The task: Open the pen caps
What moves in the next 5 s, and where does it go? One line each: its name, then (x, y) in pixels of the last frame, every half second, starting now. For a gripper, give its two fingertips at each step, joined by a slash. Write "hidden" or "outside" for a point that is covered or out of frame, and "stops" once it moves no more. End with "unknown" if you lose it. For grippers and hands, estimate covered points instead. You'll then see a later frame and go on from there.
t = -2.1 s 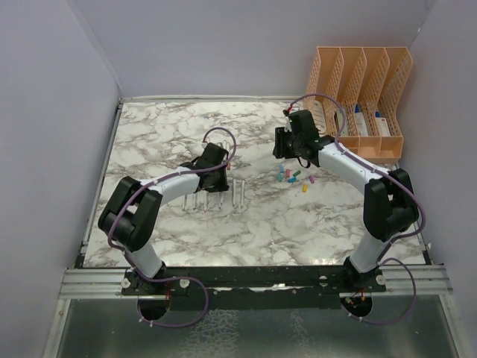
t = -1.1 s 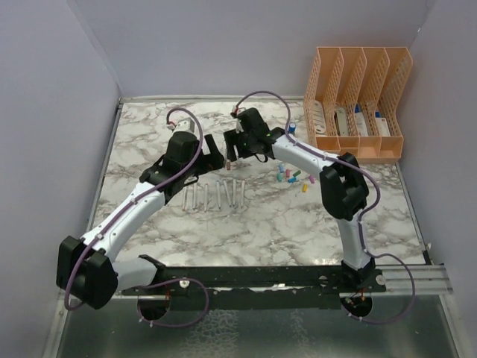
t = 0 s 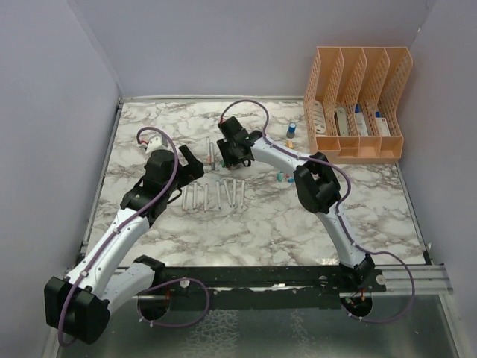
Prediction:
white pen with brown tip: hidden (232, 155) (242, 156) (248, 159) (240, 159) (236, 158) (236, 158) (236, 156) (236, 155) (240, 141) (235, 135)
brown pen cap: (229, 166) (234, 166) (245, 168) (250, 171) (242, 171) (237, 171) (236, 170) hidden hidden hidden hidden
robot's left gripper: (178, 174)/(201, 164) (178, 174)/(200, 163) (194, 172)/(214, 161) (216, 161)/(232, 152) (230, 160)/(245, 153) (234, 156)/(241, 151) (238, 152)/(239, 152) (239, 148)/(240, 148) (239, 149)/(240, 148) (242, 144)/(243, 143) (238, 118)/(240, 117)
robot's right gripper: (226, 165)/(235, 162) (231, 162)/(235, 161) (246, 164)/(247, 163) (247, 165)/(248, 165) (238, 167)/(240, 167) (235, 164)/(236, 165) (231, 165)/(238, 166) (231, 168)/(238, 169) (232, 168)/(235, 169) (237, 165)/(238, 166) (250, 183)/(252, 183)

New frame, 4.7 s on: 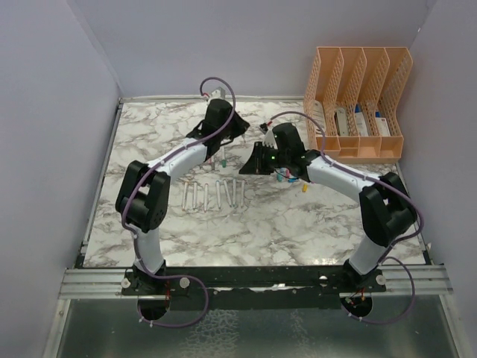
white pen with brown tip: (242, 133) (233, 135) (222, 174) (220, 178) (214, 187) (210, 193) stops
robot's left gripper: (245, 125)/(246, 124) (236, 134)/(238, 133) (228, 164)/(229, 163) (225, 175)/(226, 175) (218, 184)/(220, 183) (210, 189)/(212, 189) (209, 191)/(213, 191) (203, 190)/(214, 188) (188, 171)/(212, 165) (182, 174)/(206, 166) (181, 176)/(205, 166)
robot's right gripper: (241, 173)/(242, 173) (265, 178)/(267, 178) (278, 177)/(280, 176) (270, 168)/(273, 167) (265, 167)/(275, 166) (259, 155)/(270, 153) (249, 150)/(260, 147) (230, 152)/(241, 149) (220, 160)/(231, 157) (218, 164)/(229, 161) (224, 162)/(227, 161)

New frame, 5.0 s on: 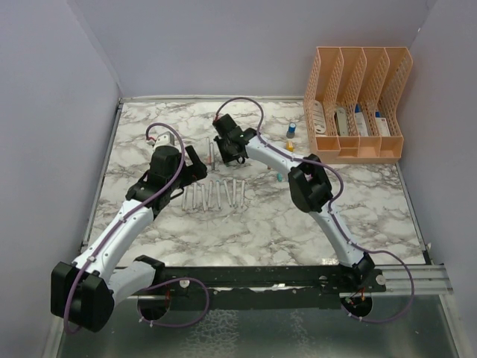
white pen with green tip: hidden (242, 156) (243, 157) (240, 161) (239, 159) (238, 158) (239, 152) (242, 139) (234, 133) (223, 152) (216, 173)
robot's left gripper: (181, 176)/(205, 166) (195, 171)/(214, 162) (221, 157)/(238, 150) (232, 158)/(244, 152) (239, 153)/(242, 152) (240, 151)/(242, 150) (242, 150)/(244, 149) (244, 144)/(246, 143) (234, 111)/(236, 110) (226, 151)/(228, 151) (220, 173)/(222, 173)
robot's right gripper: (224, 162)/(227, 161) (248, 164)/(250, 164) (243, 163)/(245, 163) (238, 167)/(240, 167) (235, 165)/(237, 165) (233, 167)/(238, 168) (234, 169)/(236, 169) (237, 164)/(239, 164) (247, 182)/(249, 182) (270, 176)/(272, 176) (270, 180)/(276, 179)

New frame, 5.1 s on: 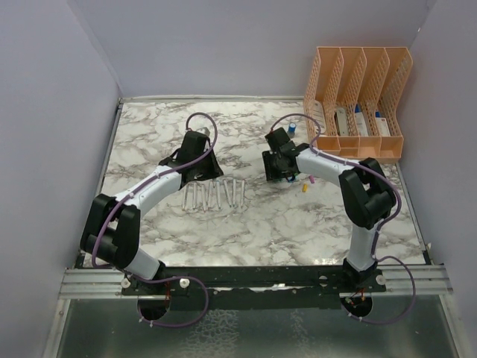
white pen with green tip: (215, 175) (235, 179) (252, 184) (263, 187) (273, 187) (274, 187) (274, 187) (274, 187) (274, 187) (268, 187) (257, 188)
robot's left gripper: (220, 174)/(223, 173) (239, 177)/(242, 177) (258, 181)/(260, 181) (254, 184)/(260, 183) (245, 182)/(259, 179) (223, 160)/(241, 155) (212, 159)/(230, 153) (208, 159)/(226, 152) (205, 161)/(223, 155) (204, 164)/(222, 157) (199, 166)/(216, 159)
robot's right gripper: (268, 179)/(278, 177) (275, 153)/(291, 153) (285, 144)/(302, 145) (287, 143)/(304, 144) (285, 145)/(301, 145) (269, 169)/(284, 167) (267, 189)/(280, 187) (267, 190)/(276, 189) (267, 189)/(275, 188) (268, 188)/(271, 188) (252, 191)/(255, 191)

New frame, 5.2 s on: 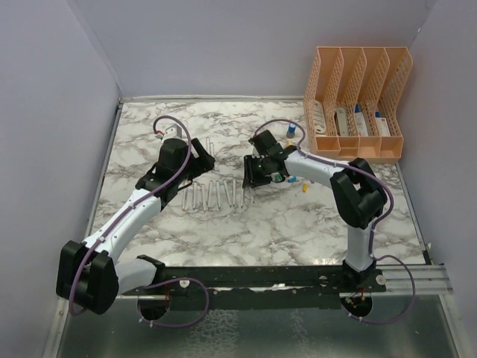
white pen with grey tip: (212, 155) (212, 155) (212, 155) hidden hidden hidden (237, 157) (237, 158) (235, 157) stops
grey pen cap: (213, 167) (213, 167) (213, 167) hidden hidden hidden (241, 168) (241, 169) (237, 169) stops
robot's left gripper: (195, 167)/(213, 159) (184, 170)/(204, 158) (176, 169)/(196, 155) (175, 173)/(195, 159) (174, 173)/(194, 159) (178, 174)/(198, 161) (201, 166)/(218, 154) (229, 159)/(243, 150) (235, 153)/(241, 148) (238, 150)/(239, 149) (238, 150)/(239, 149)
robot's right gripper: (244, 186)/(251, 186) (216, 151)/(226, 149) (213, 166)/(223, 162) (207, 167)/(217, 164) (214, 164)/(219, 162) (224, 164)/(226, 164) (242, 169)/(244, 168) (238, 164)/(240, 164) (234, 166)/(235, 166) (232, 164)/(235, 164) (229, 167)/(238, 167)

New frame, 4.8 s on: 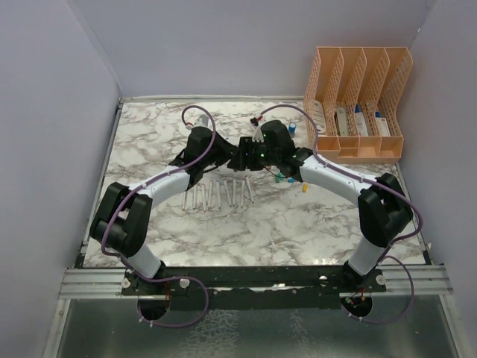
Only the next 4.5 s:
white pen with grey tip: (233, 157) (233, 157) (230, 144) (228, 139) (230, 162) (237, 172) (245, 181) (254, 187) (276, 186) (277, 186)
grey pen cap: (235, 169) hidden hidden hidden hidden hidden (272, 174) stops
robot's left gripper: (238, 150)/(239, 149) (238, 150)/(239, 149) (239, 150)/(240, 149) (232, 125)/(234, 124) (237, 157)/(239, 156) (243, 167)/(245, 166) (251, 172)/(252, 171) (259, 185)/(261, 184) (256, 185)/(263, 183) (229, 162)/(247, 154)
robot's right gripper: (229, 166)/(238, 165) (229, 169)/(236, 169) (232, 170)/(234, 170) (251, 192)/(253, 192) (273, 176)/(275, 176) (270, 177)/(275, 176) (268, 166)/(282, 164) (282, 143)/(296, 142) (282, 146)/(296, 145) (272, 148)/(287, 147)

